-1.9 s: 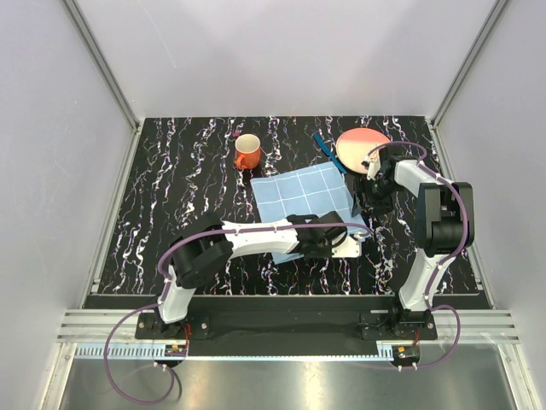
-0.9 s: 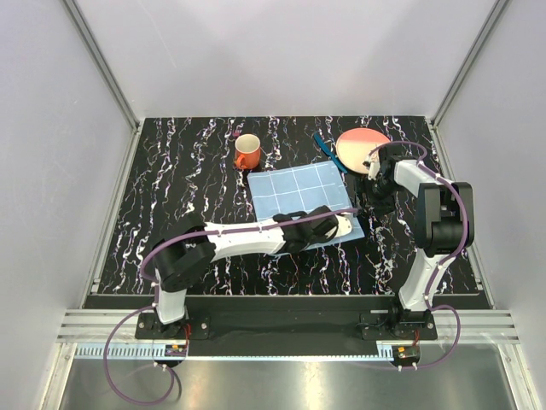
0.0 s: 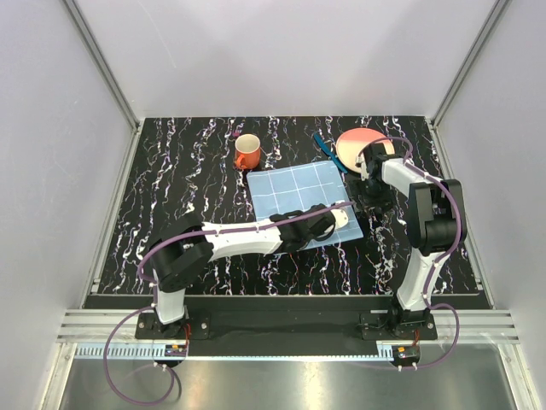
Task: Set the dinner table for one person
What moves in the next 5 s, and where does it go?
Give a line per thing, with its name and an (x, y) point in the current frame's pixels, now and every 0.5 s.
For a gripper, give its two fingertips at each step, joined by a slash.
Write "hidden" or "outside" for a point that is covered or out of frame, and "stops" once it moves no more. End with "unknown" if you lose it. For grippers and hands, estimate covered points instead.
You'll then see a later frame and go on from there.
blue checked placemat: (304, 207) (301, 205) (301, 205) (301, 205) (301, 205) (300, 204) (295, 203) (290, 201) (284, 200) (281, 203) (280, 208)
robot's left gripper: (302, 222)/(302, 222) (300, 219)/(300, 219) (300, 218)/(300, 218) (299, 216)/(299, 216) (297, 213)/(297, 213) (277, 196)/(277, 196) (249, 201)/(249, 201) (237, 210)/(237, 210) (225, 214)/(225, 214) (223, 223)/(223, 223) (227, 231)/(229, 234)
robot's right gripper: (359, 216)/(382, 212) (355, 218)/(378, 213) (355, 212)/(378, 207) (352, 215)/(375, 209) stops

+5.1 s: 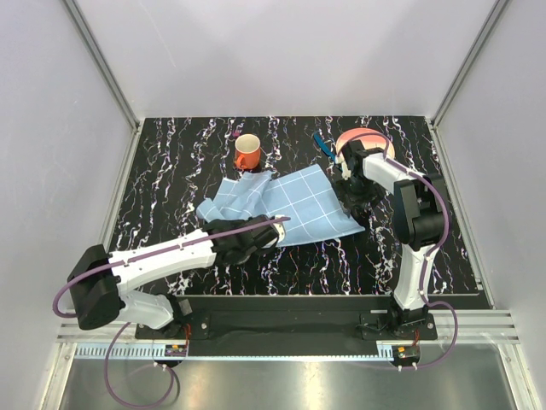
blue checked placemat: (280, 209) (276, 216) (270, 223) (262, 230) (261, 233) (262, 235) (265, 235) (279, 232) (283, 233) stops
robot's left gripper: (227, 231)/(230, 237) (221, 218)/(226, 243) (225, 211)/(225, 234) (247, 212)/(245, 229) (227, 232)/(224, 246) (229, 219)/(227, 236) (228, 208)/(227, 225) (228, 204)/(228, 221) (231, 207)/(230, 223) (233, 229)/(231, 246) (234, 253)/(234, 264)
robot's right gripper: (349, 216)/(371, 208) (349, 216)/(371, 208) (349, 213)/(369, 201) (340, 192)/(357, 173) (324, 204)/(338, 185) (322, 211)/(336, 193) (327, 210)/(346, 194) (351, 205)/(373, 195) (354, 206)/(376, 194) stops

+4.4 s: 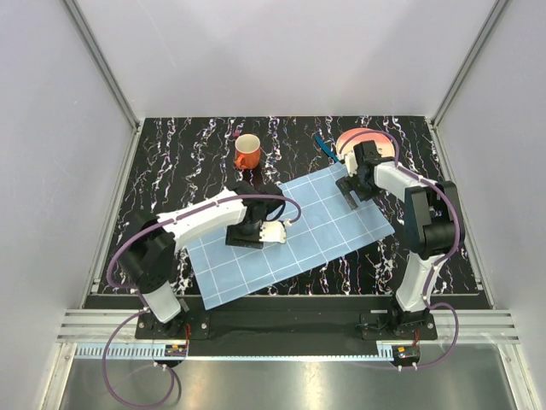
robot's left gripper: (231, 227)/(229, 243) (234, 252)/(234, 263) (241, 260)/(241, 272) (231, 267)/(235, 278) (223, 268)/(230, 277) (216, 260)/(223, 269) (206, 240)/(214, 251) (204, 233)/(211, 244) (204, 232)/(211, 242) (204, 228)/(212, 238) (207, 216)/(215, 226)
robot's right gripper: (355, 207)/(377, 194) (355, 208)/(376, 194) (352, 207)/(372, 191) (348, 203)/(368, 187) (349, 202)/(368, 186) (345, 208)/(364, 193) (345, 209)/(365, 193) (348, 216)/(367, 199) (348, 220)/(367, 203) (348, 224)/(368, 207) (349, 231)/(368, 213)

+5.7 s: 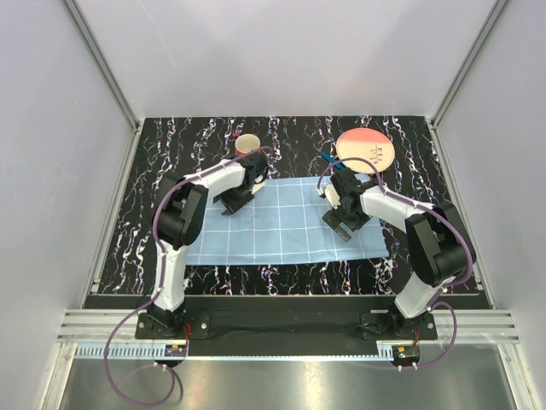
robot's left gripper: (216, 203)/(224, 214) (216, 185)/(226, 195) (221, 201)/(228, 215) (225, 216)/(227, 231) (228, 212)/(230, 239) (233, 207)/(234, 234) (237, 208)/(238, 235) (245, 214)/(243, 241) (246, 217)/(245, 245) (243, 194)/(247, 222) (242, 226)/(241, 255)
robot's right gripper: (348, 238)/(367, 219) (350, 227)/(369, 207) (339, 221)/(349, 197) (332, 227)/(336, 204) (330, 228)/(335, 205) (334, 232)/(342, 210) (338, 236)/(347, 215) (341, 244)/(352, 222) (344, 249)/(355, 227) (344, 234)/(355, 211) (352, 245)/(360, 221)

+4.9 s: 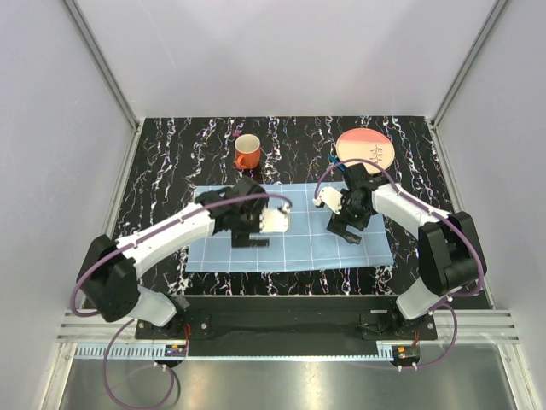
robot's left gripper: (248, 210)/(248, 240) (236, 236)/(236, 265) (221, 252)/(222, 279) (217, 258)/(218, 281) (208, 273)/(208, 273) (211, 267)/(211, 267) (207, 271)/(207, 271) (207, 271)/(207, 271) (207, 271)/(207, 271) (204, 268)/(204, 268) (203, 265)/(203, 265)
robot's right gripper: (350, 241)/(358, 217) (353, 244)/(360, 221) (351, 237)/(359, 214) (351, 237)/(359, 214) (351, 237)/(359, 214) (351, 236)/(359, 213) (351, 236)/(359, 213) (364, 243)/(365, 239) (371, 251)/(371, 251) (374, 261)/(374, 261) (374, 262)/(374, 262)

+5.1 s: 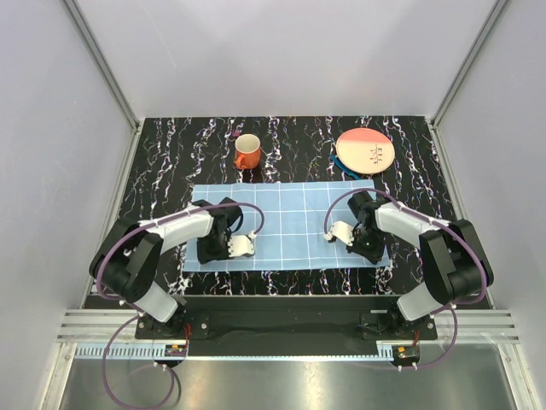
blue checked placemat: (285, 226) (285, 226) (285, 226) (285, 227) (288, 228) (296, 234) (296, 234) (296, 234) (296, 234) (295, 230) (294, 229)
robot's left gripper: (204, 263)/(204, 263) (206, 259)/(206, 259) (207, 258)/(207, 258) (209, 254)/(209, 254) (209, 253)/(209, 253) (210, 252)/(210, 252) (210, 252)/(210, 252) (212, 253)/(212, 253) (212, 252)/(212, 252) (210, 244)/(210, 244) (210, 241)/(210, 241)
robot's right gripper: (374, 262)/(374, 262) (374, 262)/(374, 262) (375, 262)/(375, 262) (375, 263)/(375, 263) (380, 263)/(380, 263) (390, 268)/(390, 268) (389, 271)/(391, 262) (380, 253)/(388, 234) (377, 250)/(386, 231) stops

